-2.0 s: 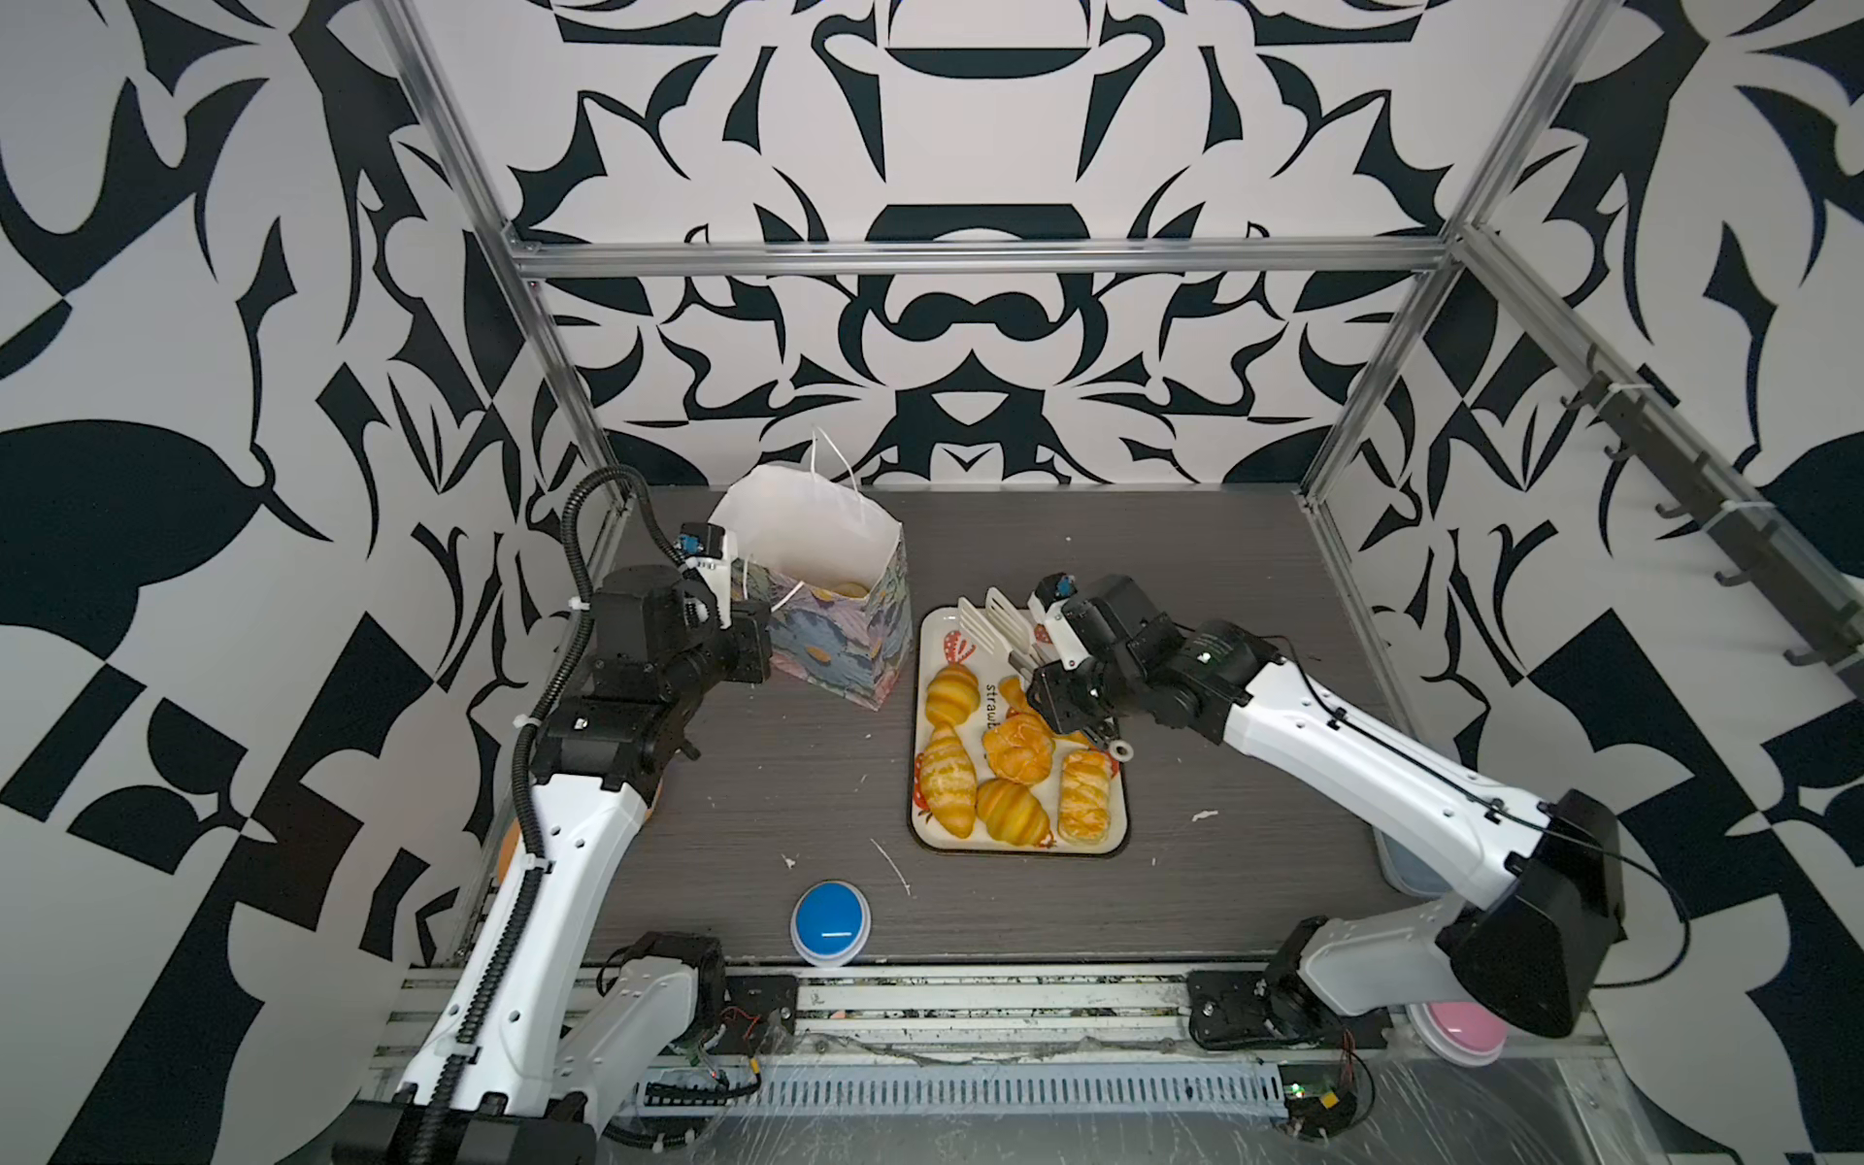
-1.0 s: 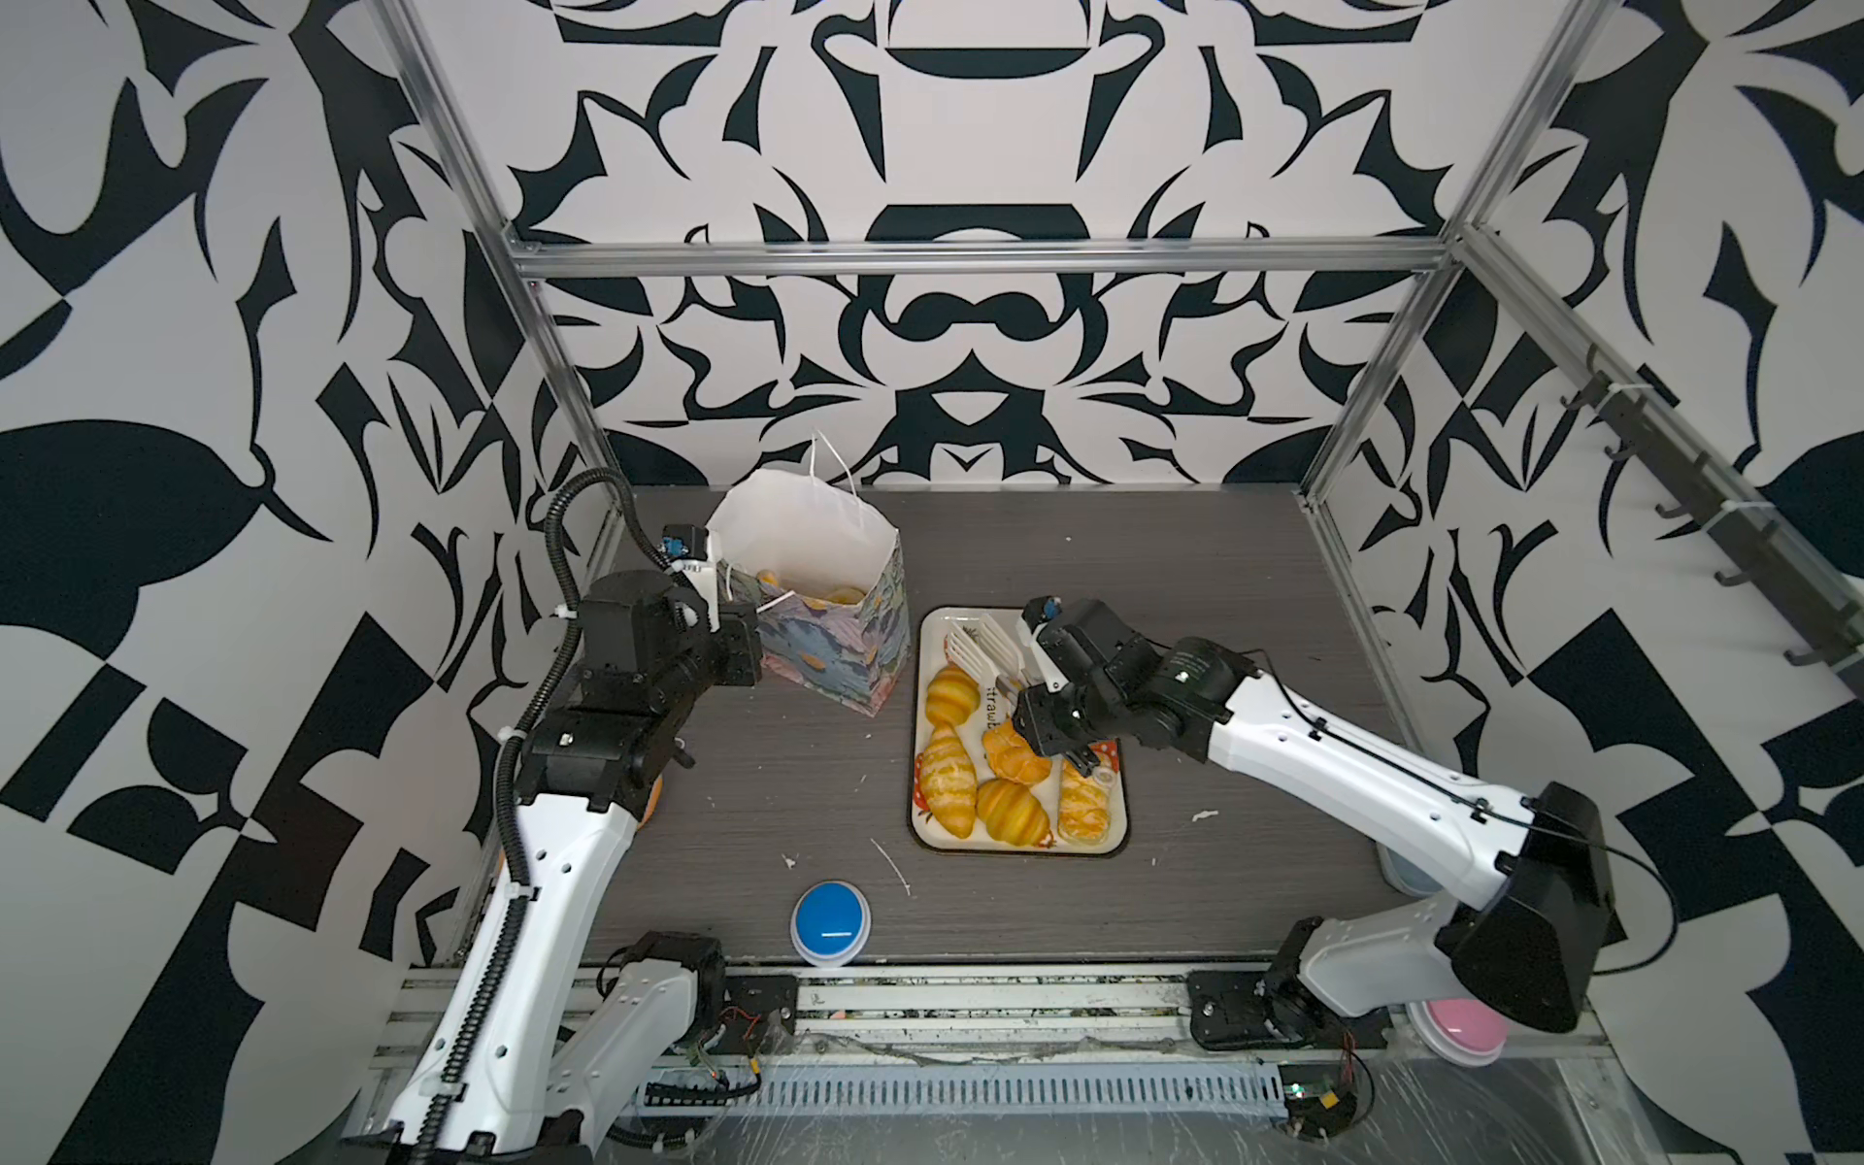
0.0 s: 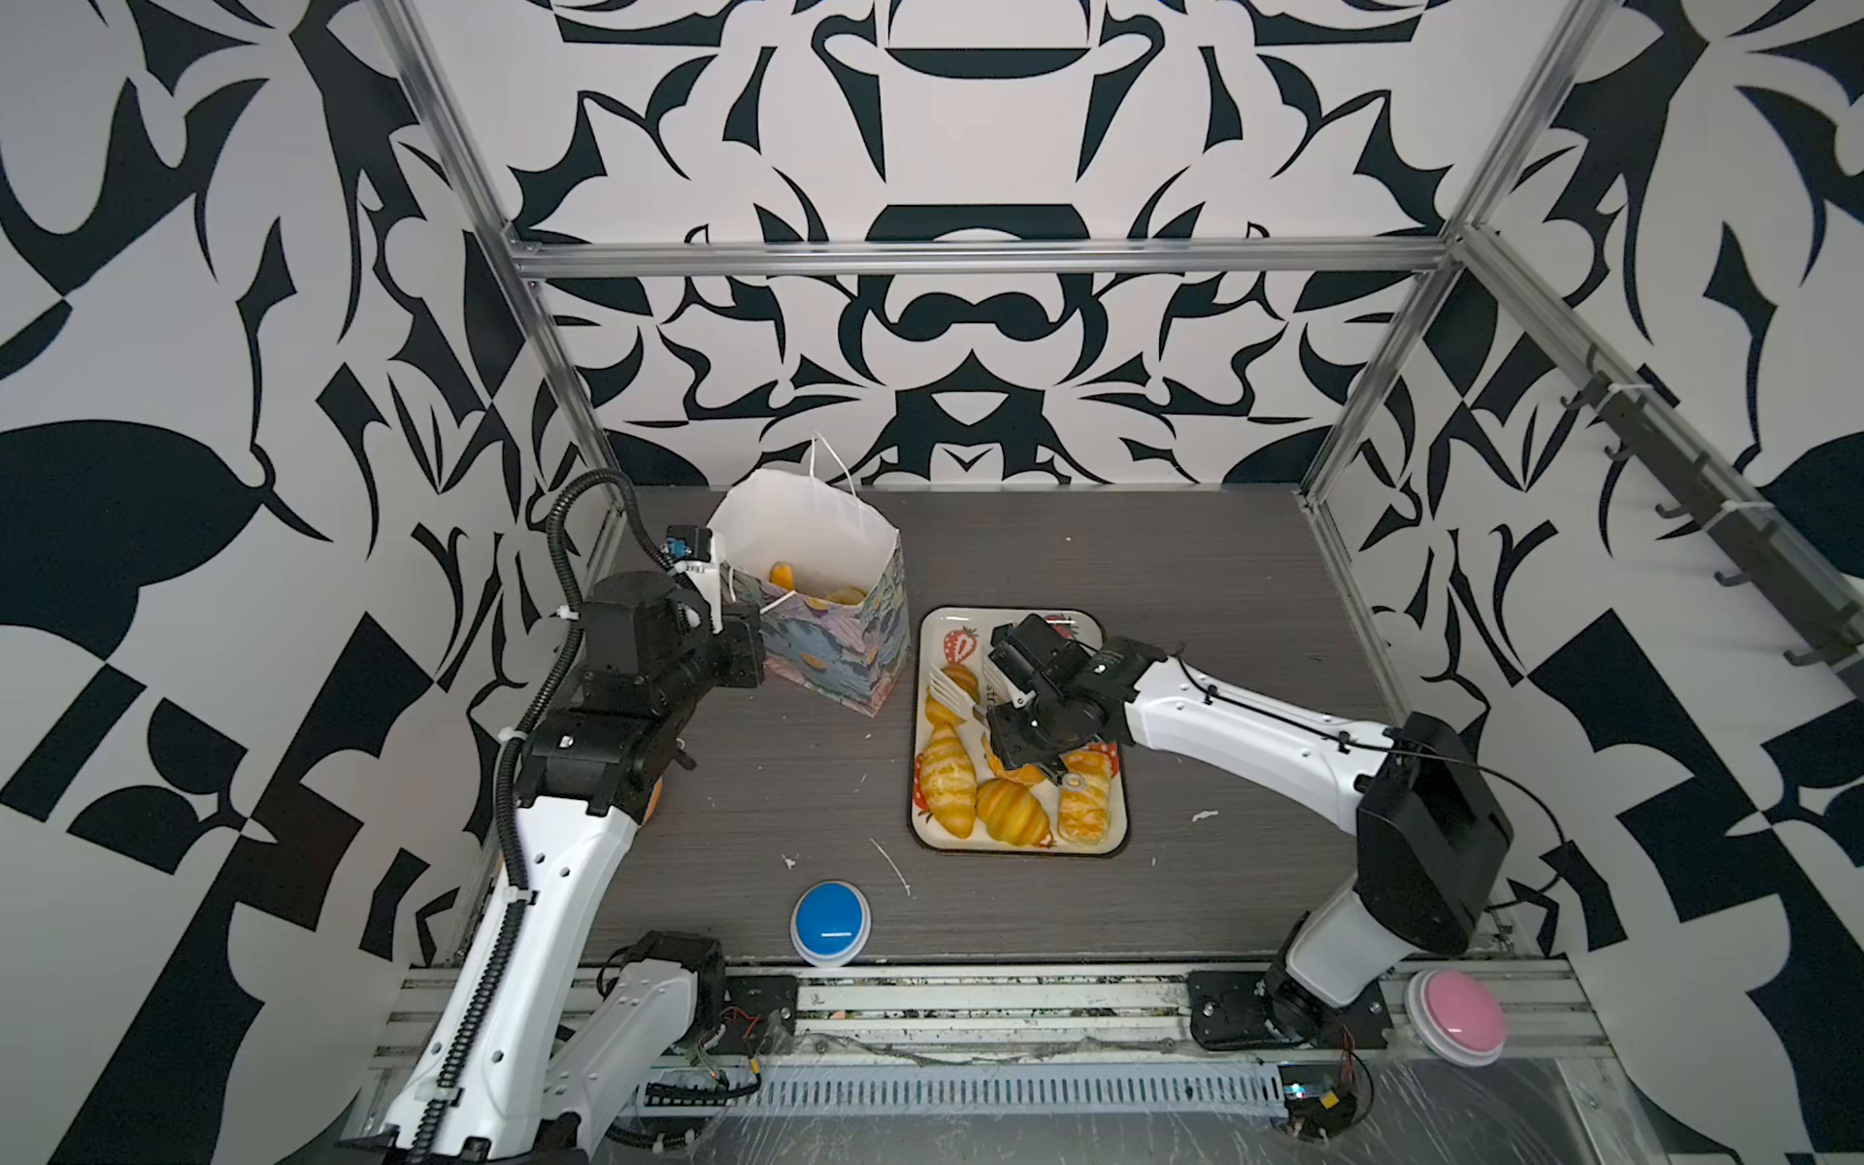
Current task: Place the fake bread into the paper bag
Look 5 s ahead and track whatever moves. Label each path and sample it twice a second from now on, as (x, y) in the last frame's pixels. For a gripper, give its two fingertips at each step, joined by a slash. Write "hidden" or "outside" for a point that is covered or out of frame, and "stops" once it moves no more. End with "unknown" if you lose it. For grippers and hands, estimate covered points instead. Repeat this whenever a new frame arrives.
small striped bread roll: (952, 696) (952, 696) (952, 696) (955, 694) (963, 670) (966, 621) (957, 557) (914, 532) (859, 541) (842, 558) (842, 562)
robot's right gripper: (994, 748)/(1031, 736) (988, 750)/(1025, 739) (988, 758)/(1023, 746) (996, 748)/(1022, 739) (1011, 731)/(1035, 723) (1018, 688)/(1042, 681) (1021, 640)/(1045, 632) (984, 609)/(1009, 600) (926, 619)/(950, 608) (910, 633)/(933, 622) (903, 633)/(933, 618)

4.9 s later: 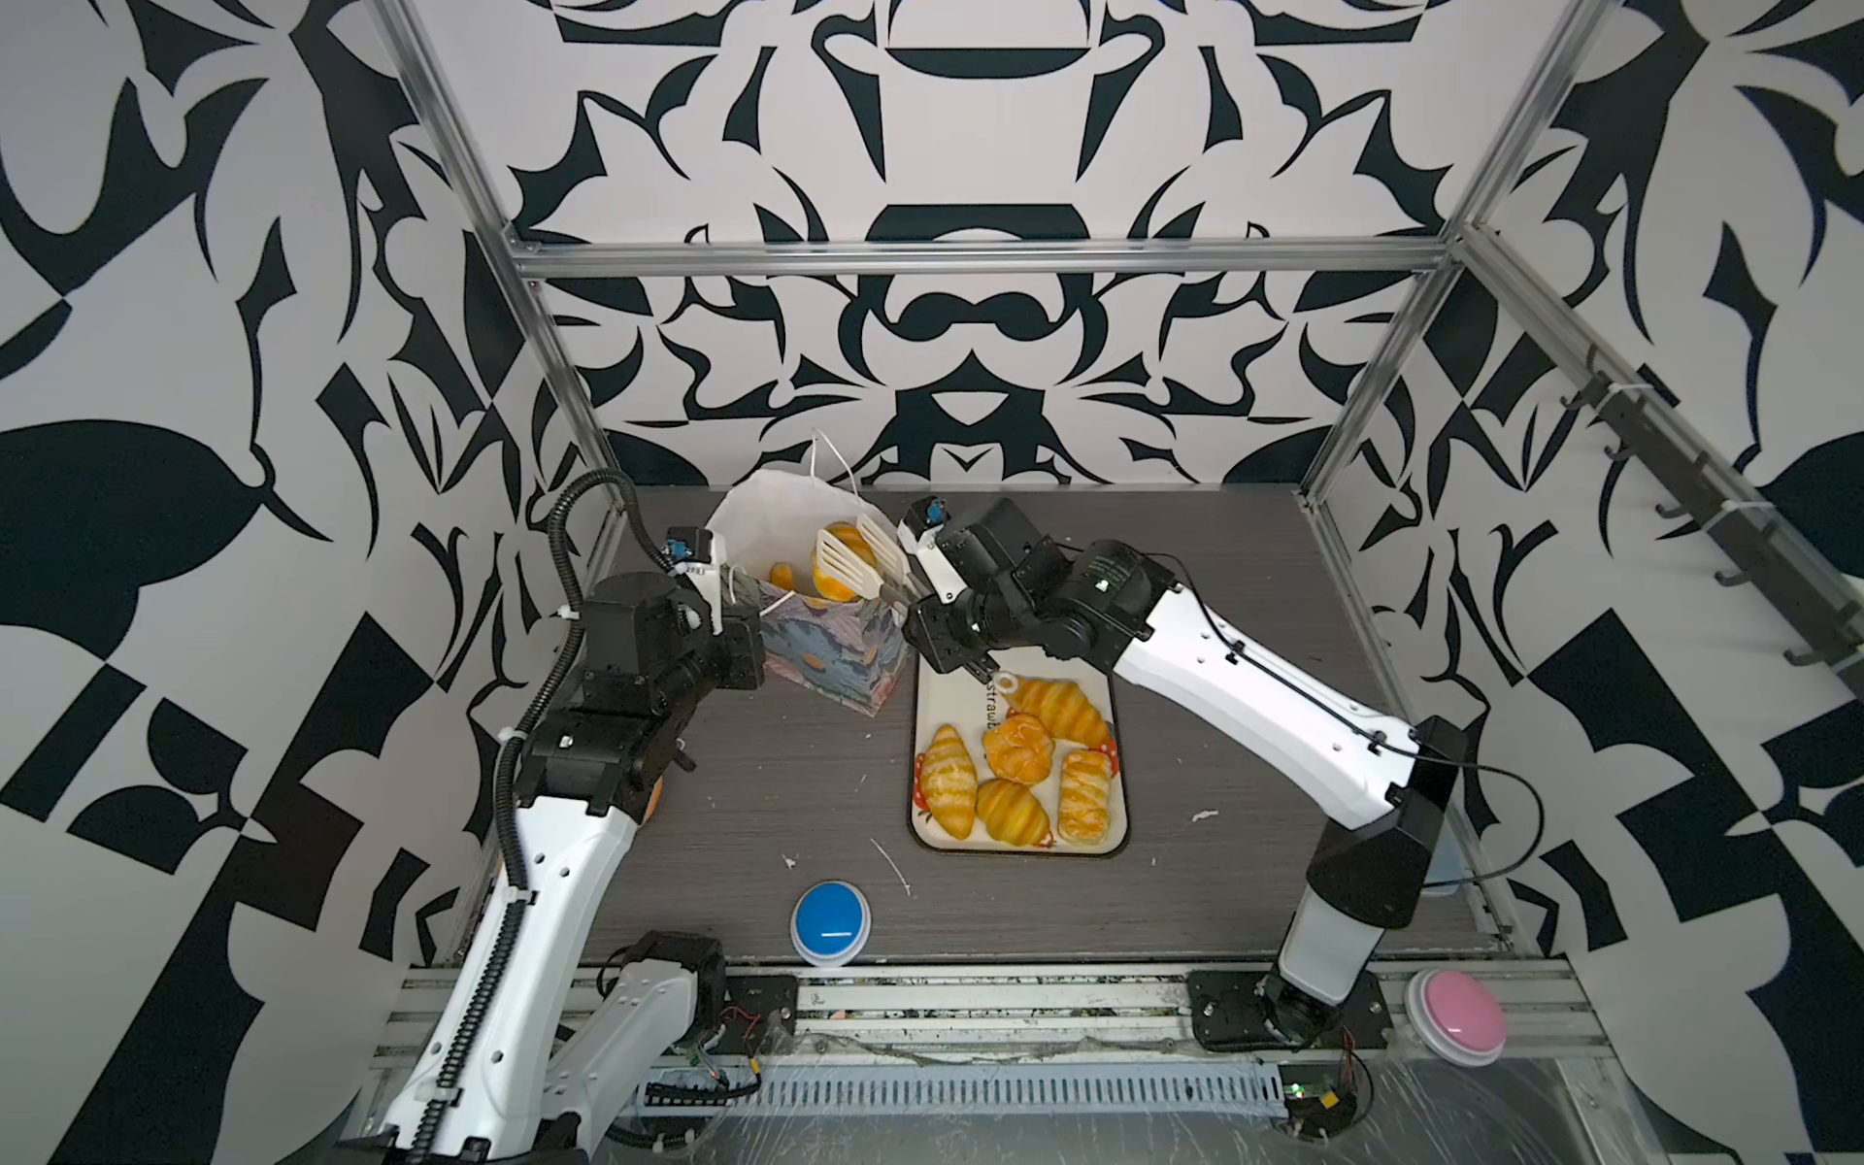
robot's right gripper: (905, 634)/(933, 620) (902, 634)/(937, 616) (902, 635)/(939, 615) (903, 625)/(943, 605) (972, 626)/(1013, 606) (1069, 678)/(1110, 663) (1105, 724)/(1146, 712) (1109, 761)/(1149, 751) (1103, 763)/(1142, 755) stops

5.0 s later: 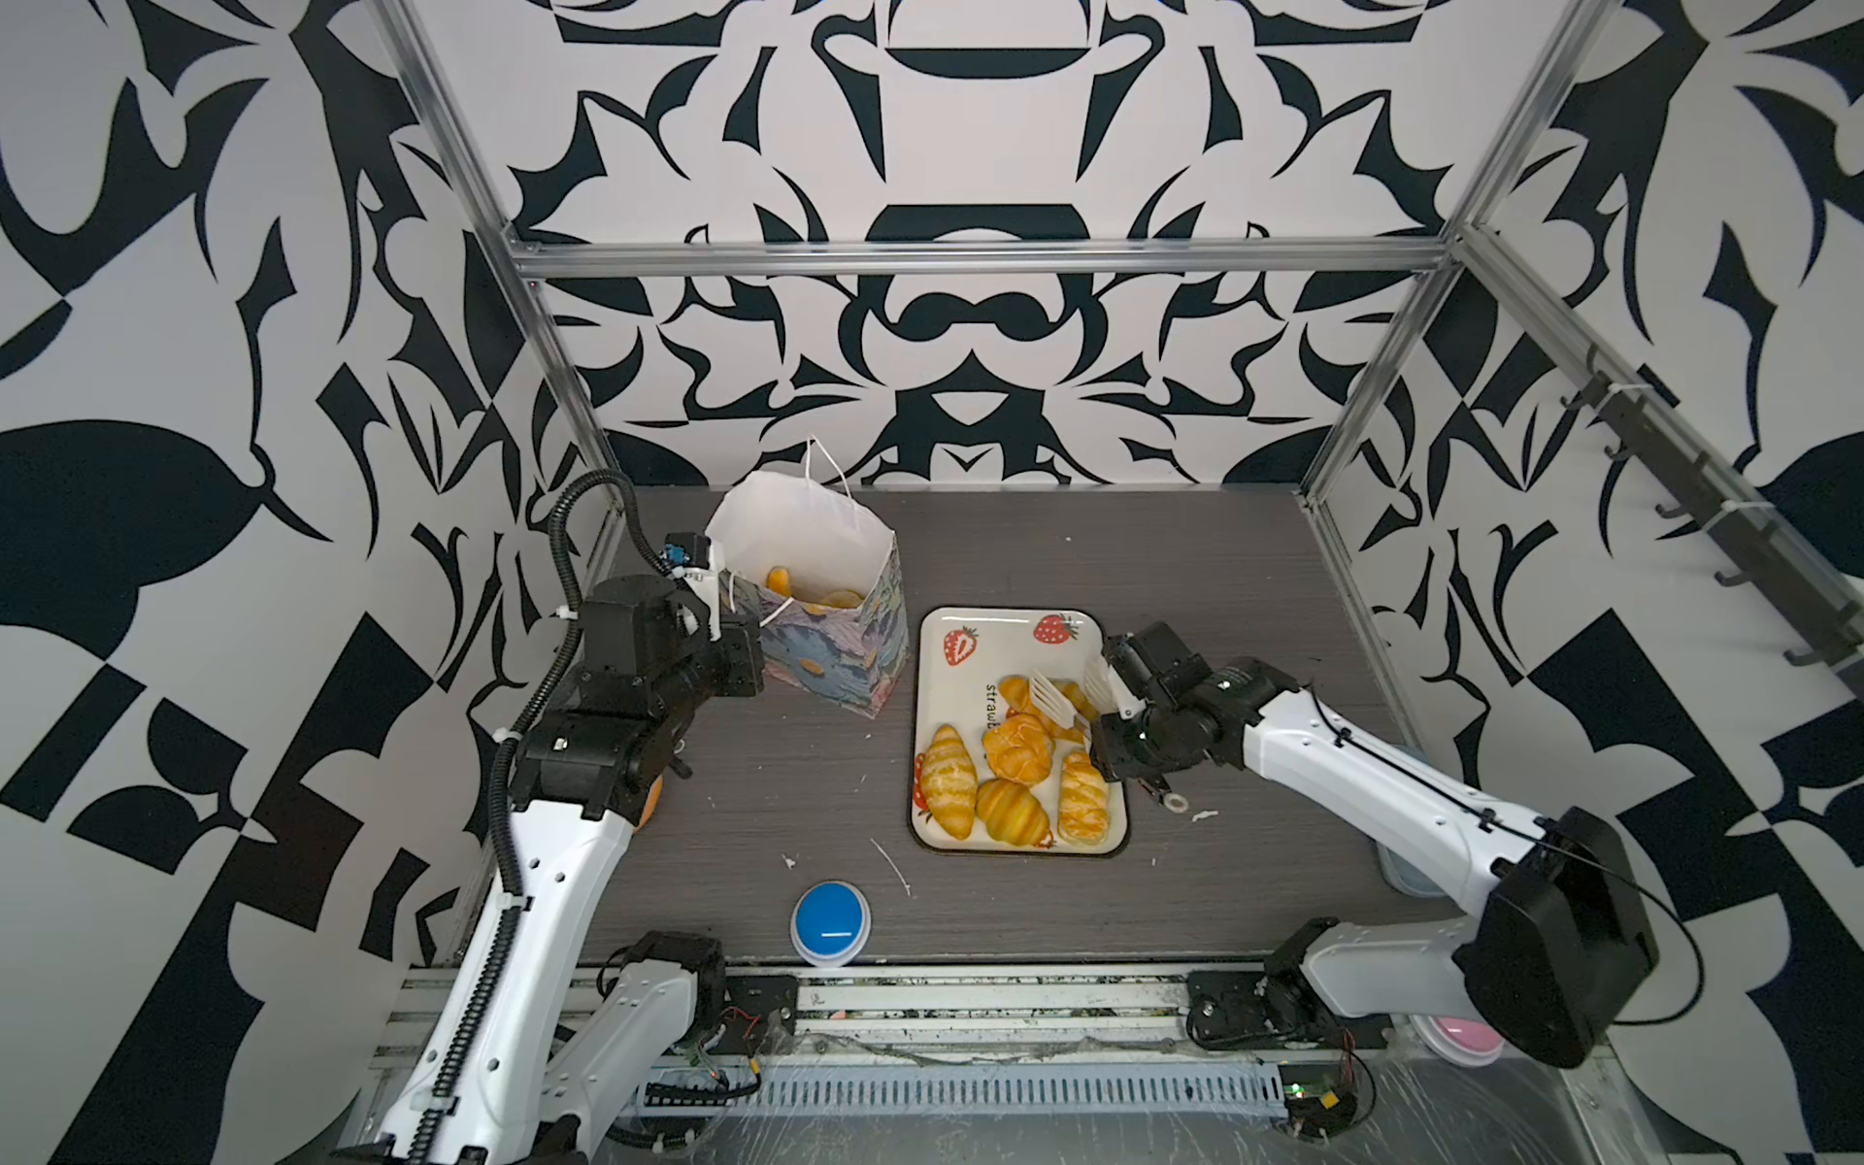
long croissant: (1051, 708) (1051, 708) (1049, 708) (1048, 699) (1043, 661) (1022, 612) (999, 565) (950, 530) (845, 516) (818, 524) (810, 539)
robot's right gripper: (1093, 760)/(1132, 753) (1090, 761)/(1128, 755) (1096, 761)/(1123, 756) (1099, 748)/(1123, 744) (1099, 720)/(1123, 717) (1083, 676)/(1106, 674) (1066, 637)/(1088, 635) (1022, 605)/(1044, 602) (936, 586)/(956, 582) (900, 590)/(921, 586) (888, 599)/(909, 596)

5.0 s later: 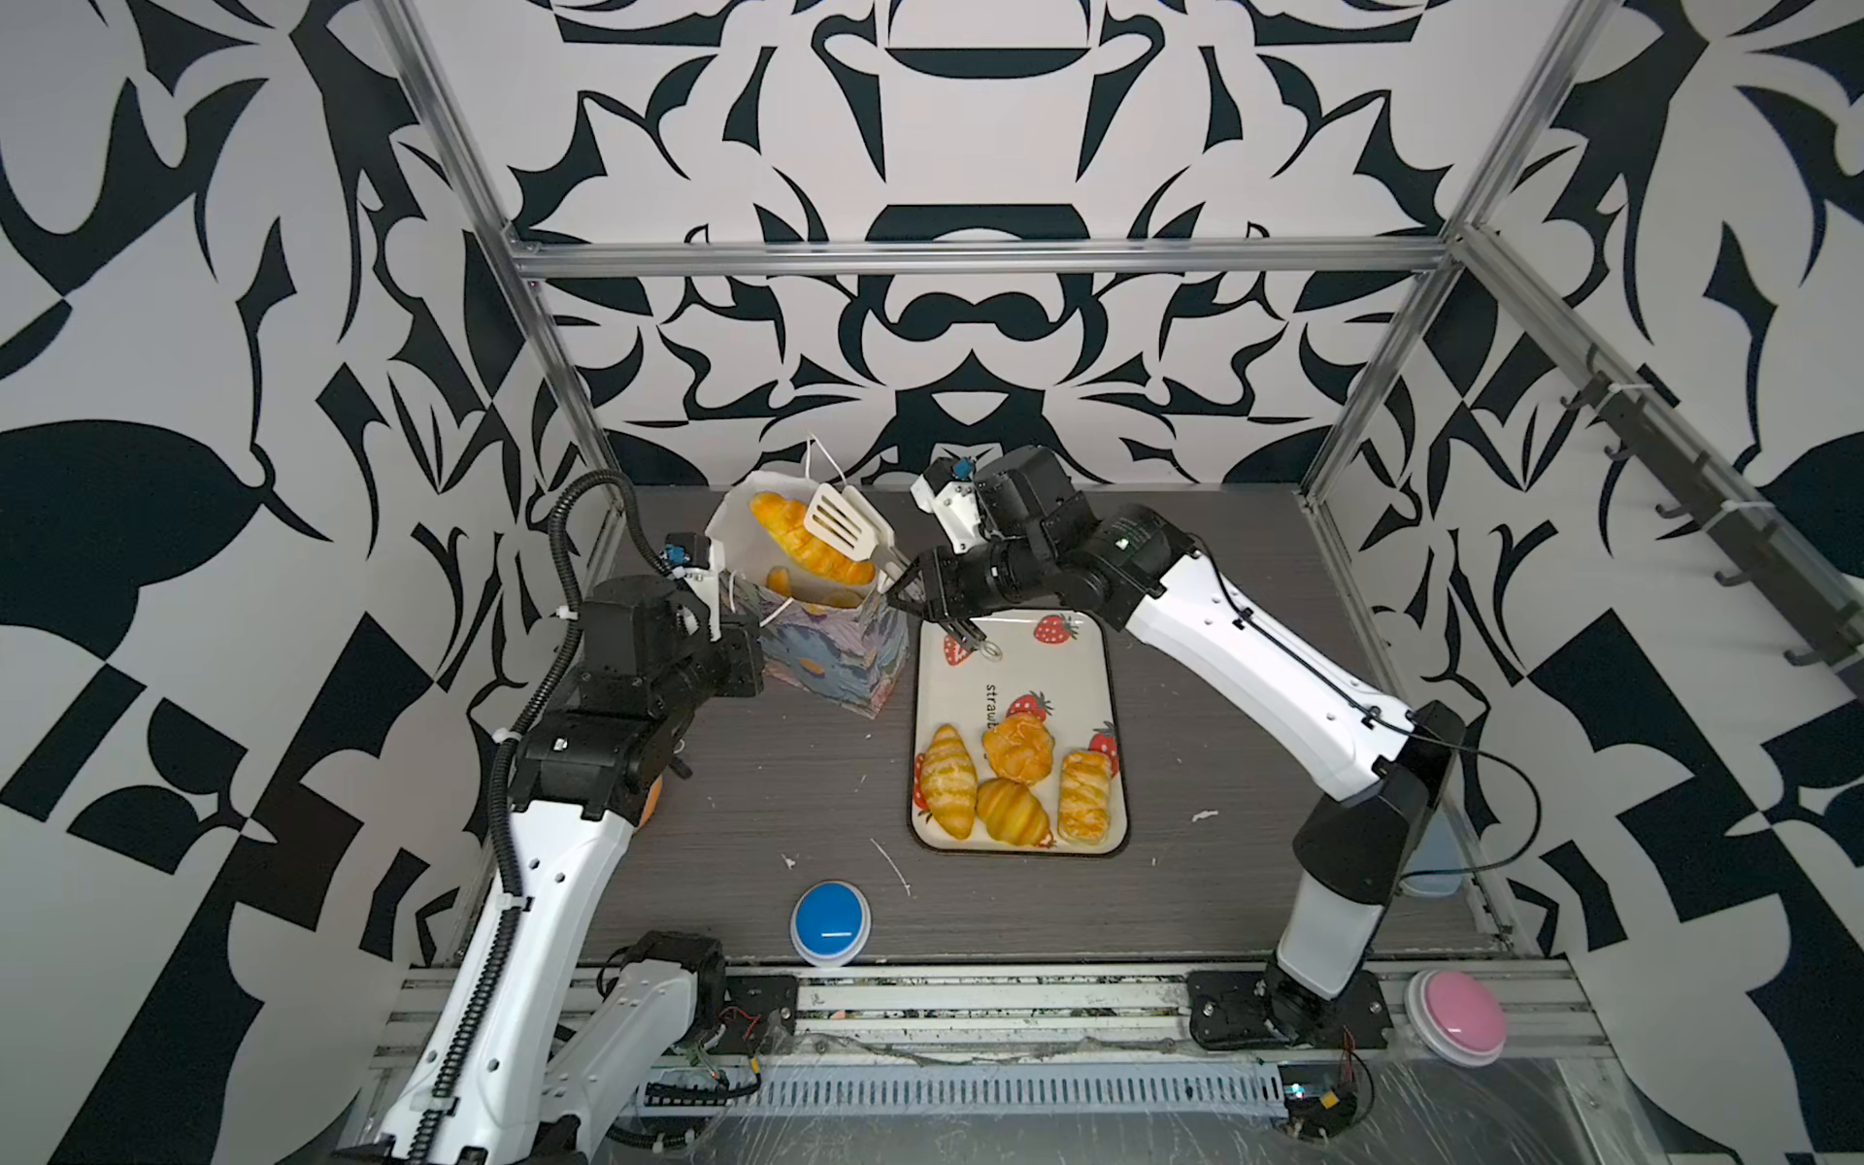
long croissant: (810, 539) (812, 549) (815, 565) (824, 600) stops
robot's right gripper: (888, 599)/(909, 596) (889, 610)/(914, 607) (885, 609)/(919, 606) (890, 601)/(922, 596) (940, 589)/(972, 582) (998, 625)/(1031, 620) (1038, 685)/(1072, 680) (1073, 741)/(1107, 735) (1086, 780)/(1121, 773) (1090, 804)/(1128, 797) (1082, 815)/(1120, 807)

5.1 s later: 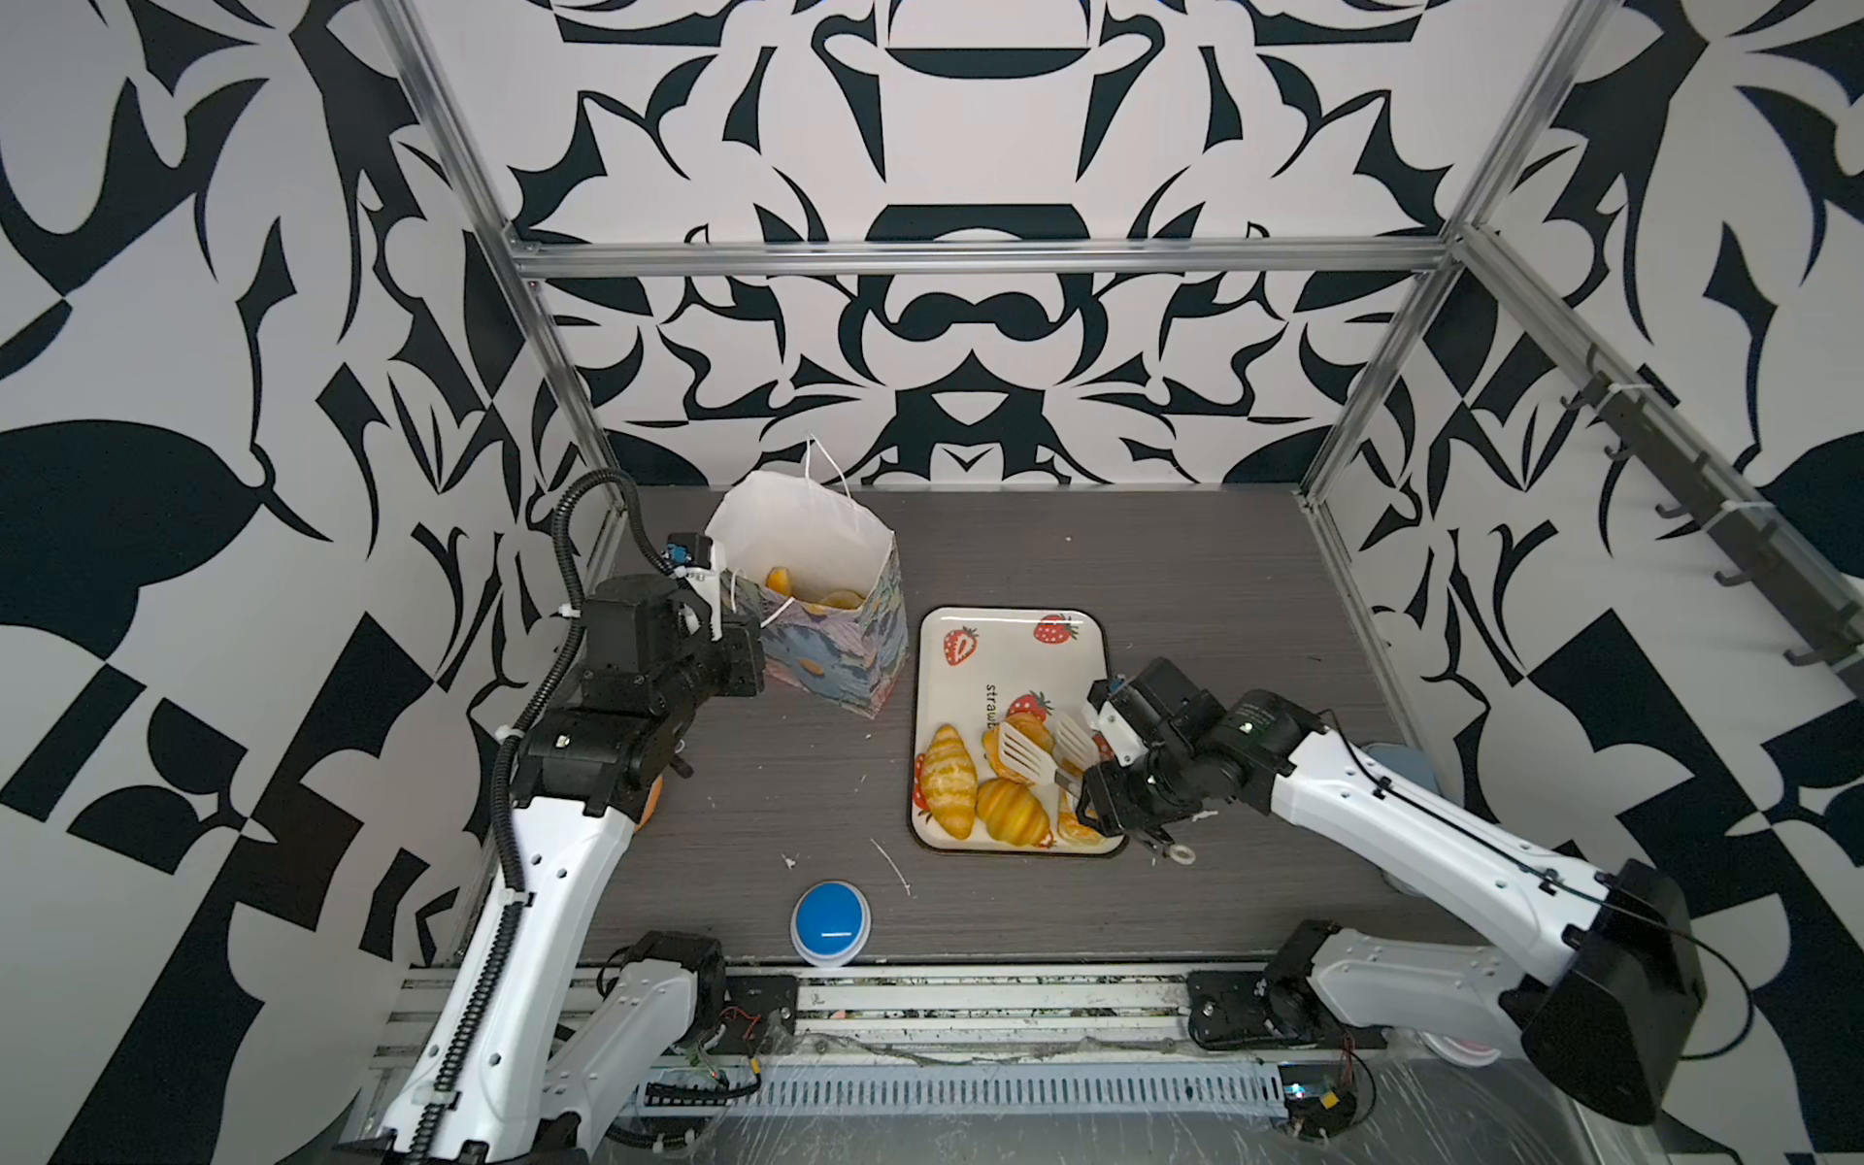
round knotted bun: (1016, 749) (1016, 749) (1016, 746) (1016, 746) (1019, 736) (1012, 706) (995, 659) (966, 592) (929, 553) (880, 528) (840, 527)
robot's right gripper: (1080, 817)/(1118, 808) (1076, 818)/(1115, 807) (1073, 808)/(1113, 795) (1069, 808)/(1106, 793) (1074, 802)/(1103, 789) (1072, 774)/(1102, 761) (1058, 730)/(1089, 718) (1037, 672)/(1068, 661) (1005, 636)/(1035, 625) (959, 610)/(989, 599) (908, 605)/(937, 595)

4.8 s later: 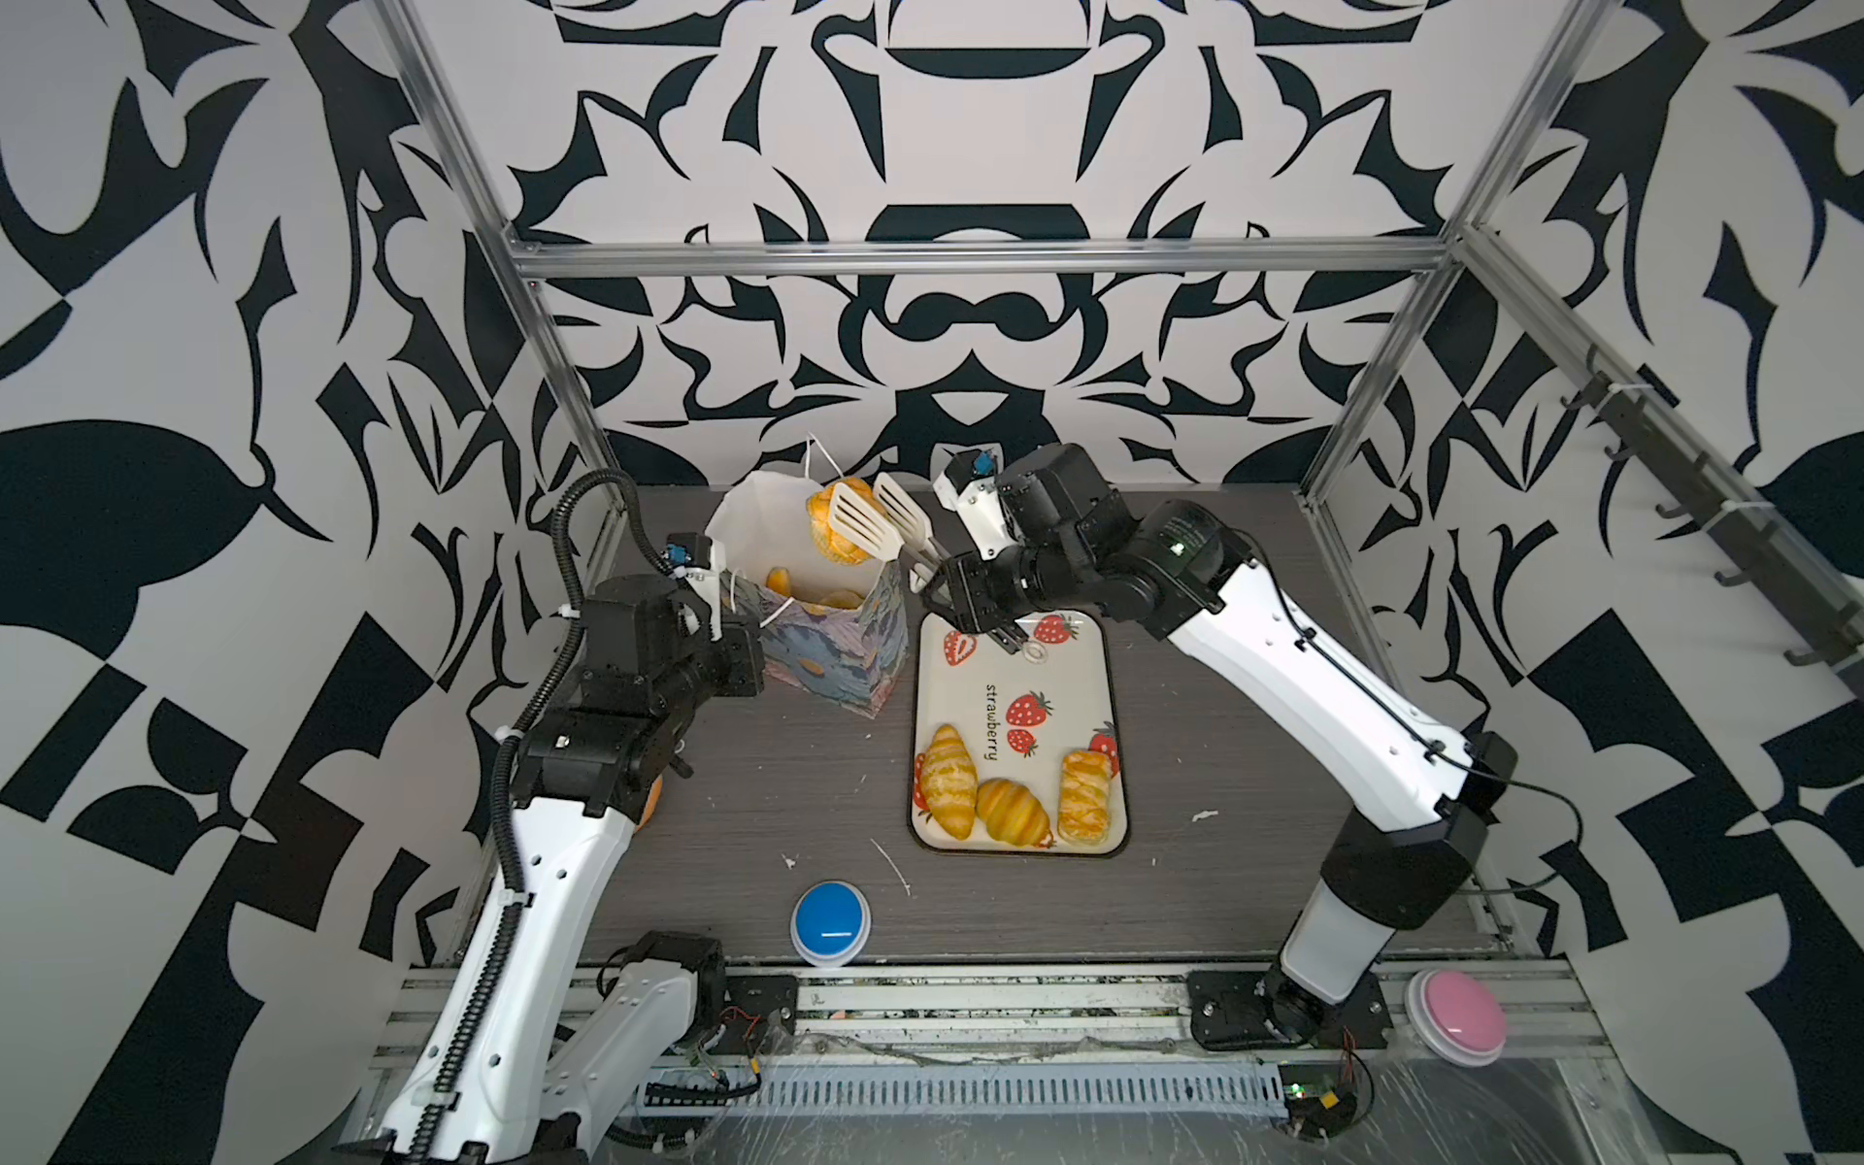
round knotted bun: (845, 521) (834, 536) (830, 547) (830, 566) (836, 592) stops
robot's right gripper: (922, 600)/(952, 589) (903, 609)/(932, 599) (900, 620)/(930, 610) (895, 620)/(931, 608) (896, 618)/(932, 606) (935, 604)/(972, 590) (1000, 650)/(1038, 634) (1065, 710)/(1103, 696) (1113, 768)/(1154, 757) (1146, 811)/(1187, 803) (1154, 843)/(1195, 837)

